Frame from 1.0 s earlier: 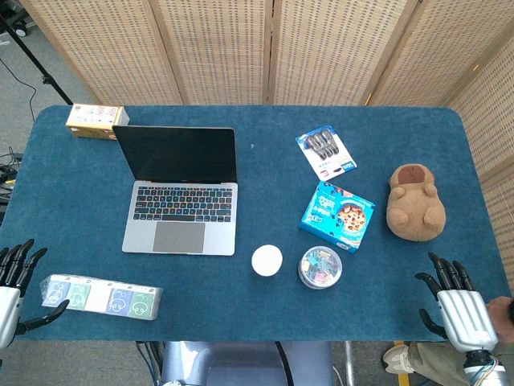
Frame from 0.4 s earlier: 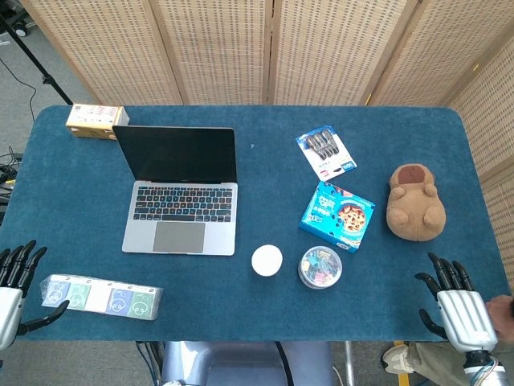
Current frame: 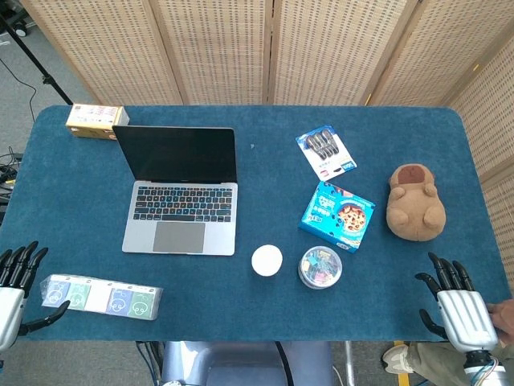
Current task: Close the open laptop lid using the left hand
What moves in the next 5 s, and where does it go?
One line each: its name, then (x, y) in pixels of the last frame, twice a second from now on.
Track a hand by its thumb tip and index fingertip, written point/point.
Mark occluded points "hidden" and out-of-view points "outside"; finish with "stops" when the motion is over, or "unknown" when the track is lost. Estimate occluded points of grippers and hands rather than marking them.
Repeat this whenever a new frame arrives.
silver laptop: (179, 191) (179, 191) (179, 191) (179, 191) (179, 191) (179, 191) (179, 191) (179, 191) (179, 192) (179, 196) (180, 201)
left robot hand: (70, 302)/(48, 249) (68, 284)/(47, 229) (78, 242)/(62, 187) (105, 203)/(97, 151) (143, 178)/(143, 128) (165, 169)/(170, 120) (166, 165)/(170, 118) (168, 163)/(170, 119) (171, 161)/(172, 126) (174, 161)/(170, 135) (178, 163)/(171, 144)
right robot hand: (422, 310)/(415, 276) (421, 310)/(415, 276) (421, 310)/(414, 277) (420, 310)/(413, 277) (424, 311)/(418, 277) (434, 316)/(429, 281) (442, 320)/(439, 285) stops

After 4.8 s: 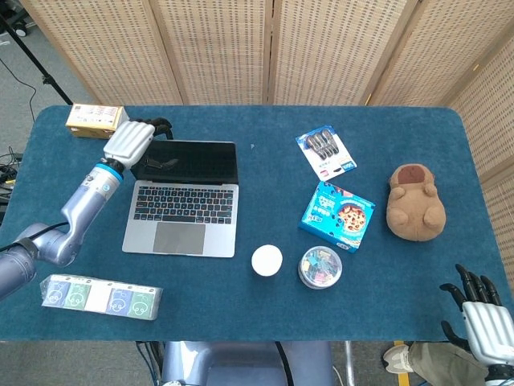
silver laptop: (180, 199) (180, 204) (180, 211) (181, 217) stops
left robot hand: (177, 160)/(172, 139) (178, 166)/(171, 150) (182, 180)/(174, 164) (183, 195)/(175, 180) (184, 211)/(174, 198) (184, 228)/(175, 215) (182, 244)/(173, 231) (181, 258)/(171, 246) (178, 261)/(168, 249) (161, 246)/(151, 223) (104, 252)/(92, 216)
right robot hand: (443, 322)/(439, 286) (443, 322)/(439, 287) (442, 323)/(438, 288) (441, 324)/(436, 289) (439, 325)/(435, 290) (438, 326)/(433, 291) (438, 327)/(432, 292) (438, 328)/(432, 293) (437, 329)/(431, 294) (432, 327)/(425, 293) (421, 322)/(413, 288)

